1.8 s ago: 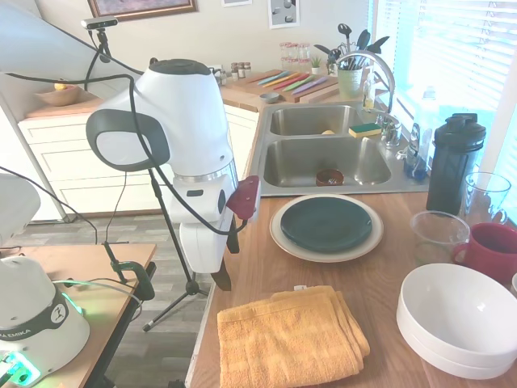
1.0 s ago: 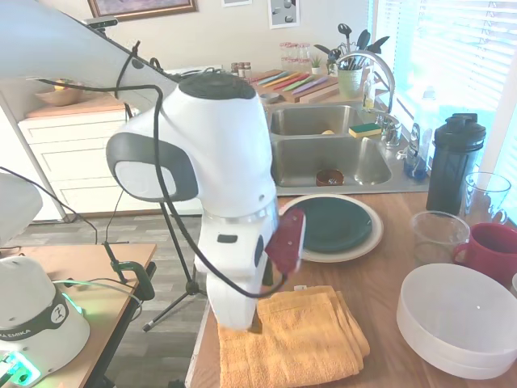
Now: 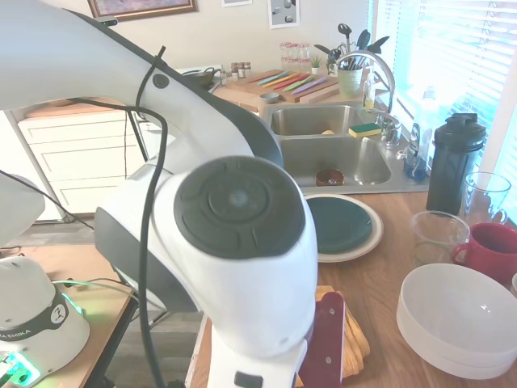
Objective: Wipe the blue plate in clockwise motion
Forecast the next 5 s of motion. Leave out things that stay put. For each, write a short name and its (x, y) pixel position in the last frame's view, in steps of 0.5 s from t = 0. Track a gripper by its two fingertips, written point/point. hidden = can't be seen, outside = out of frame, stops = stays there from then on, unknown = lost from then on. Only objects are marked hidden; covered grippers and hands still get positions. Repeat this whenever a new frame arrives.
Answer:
orange towel: (289, 339) (289, 339) (291, 336) (292, 332) (292, 327) (288, 304) (288, 276) (291, 245) (296, 200) (294, 187) (305, 195)
gripper: outside/(282, 340) outside/(277, 332) (277, 375)/(277, 317) (279, 377)/(278, 319) (277, 365)/(277, 329) (271, 309)/(271, 302) (272, 265)/(272, 265) (280, 218)/(280, 218) (285, 173)/(285, 173) (286, 163)/(286, 163) (304, 173)/(304, 173)

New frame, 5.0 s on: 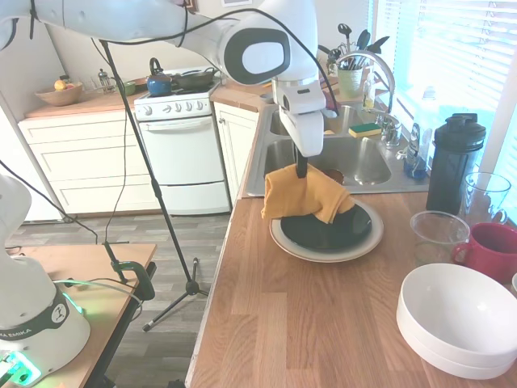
orange towel: (305, 195) (308, 208) (308, 208) (327, 205) (344, 211) (345, 220) (328, 222) (314, 213) (324, 209) (345, 212) (350, 219)
gripper: (304, 173)/(304, 173) (307, 197)/(307, 197) (295, 200)/(295, 200) (318, 202)/(318, 202) (339, 210)/(339, 210) (344, 228)/(344, 228) (311, 224)/(311, 224) (293, 208)/(293, 208) (311, 202)/(311, 202) (342, 210)/(342, 210) (351, 227)/(351, 227)

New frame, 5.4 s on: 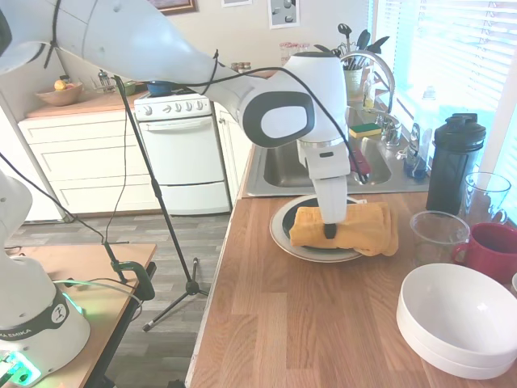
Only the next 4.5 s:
orange towel: (346, 228) (328, 221) (318, 210) (319, 219) (304, 254) (287, 277) (286, 285) (285, 305) (283, 314) (283, 314)
gripper: (330, 231)/(330, 231) (301, 214)/(301, 214) (305, 196)/(305, 196) (313, 198)/(313, 198) (296, 230)/(296, 230) (275, 245)/(275, 245) (271, 265)/(271, 265) (258, 302)/(258, 302) (256, 321)/(256, 321) (258, 320)/(258, 320)

